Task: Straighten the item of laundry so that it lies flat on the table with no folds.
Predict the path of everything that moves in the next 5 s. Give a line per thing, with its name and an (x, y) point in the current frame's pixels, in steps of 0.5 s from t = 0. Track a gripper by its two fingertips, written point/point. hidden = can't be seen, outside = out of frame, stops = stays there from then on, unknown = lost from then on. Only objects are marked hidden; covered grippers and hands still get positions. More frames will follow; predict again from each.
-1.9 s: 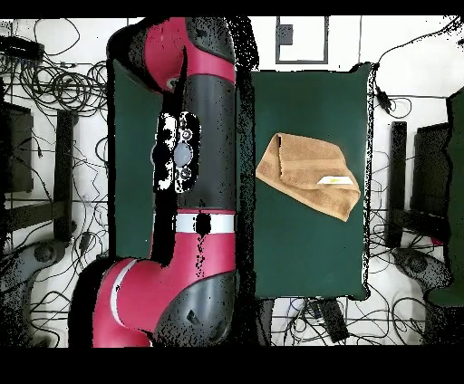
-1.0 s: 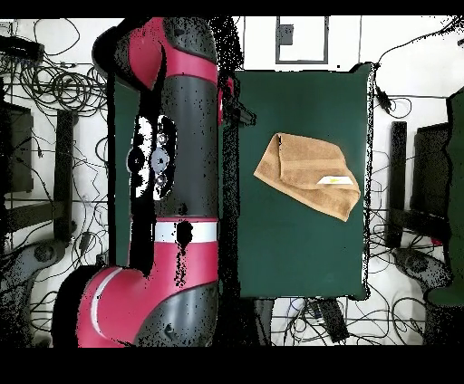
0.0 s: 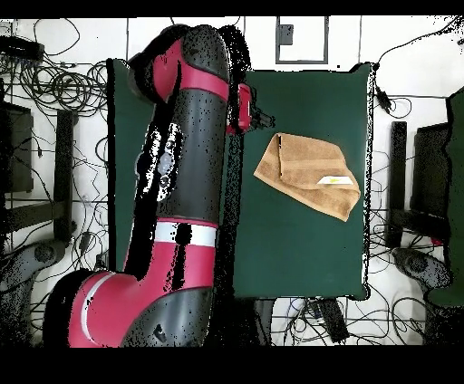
gripper: (273, 122)/(273, 122) (273, 132)/(273, 132) (267, 138)/(267, 138) (266, 151)/(266, 151) (267, 162)/(267, 162) (275, 164)/(275, 164) (278, 168)/(278, 168) (279, 169)/(279, 169) stops

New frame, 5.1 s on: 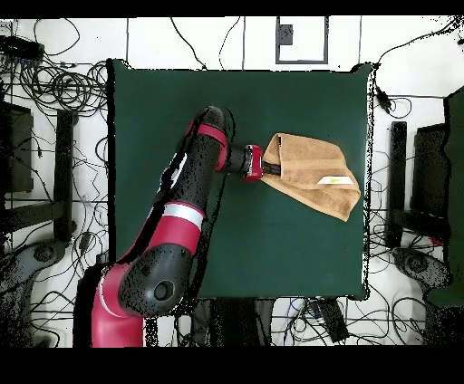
gripper: (283, 170)/(283, 170) (285, 170)/(285, 170) (285, 171)/(285, 171) (286, 171)/(286, 171) (290, 170)/(290, 170) (294, 169)/(294, 169) (311, 171)/(311, 171) (343, 154)/(343, 154) (396, 126)/(396, 126) (406, 119)/(406, 119) (356, 110)/(356, 110)

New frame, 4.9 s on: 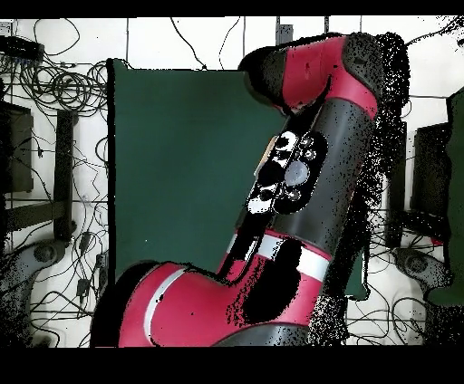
gripper: (363, 112)/(363, 112) (333, 105)/(333, 105) (311, 107)/(311, 107) (289, 113)/(289, 113) (280, 136)/(280, 136) (281, 151)/(281, 151) (278, 157)/(278, 157) (270, 154)/(270, 154) (271, 159)/(271, 159) stops

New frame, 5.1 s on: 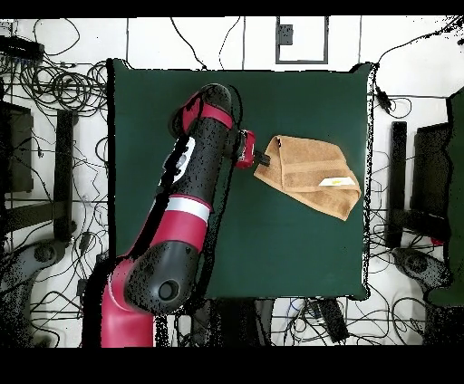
gripper: (272, 161)/(272, 161) (272, 163)/(272, 163) (274, 166)/(274, 166) (275, 166)/(275, 166) (275, 162)/(275, 162) (275, 153)/(275, 153) (282, 156)/(282, 156) (291, 157)/(291, 157) (288, 151)/(288, 151) (283, 152)/(283, 152) (283, 155)/(283, 155)

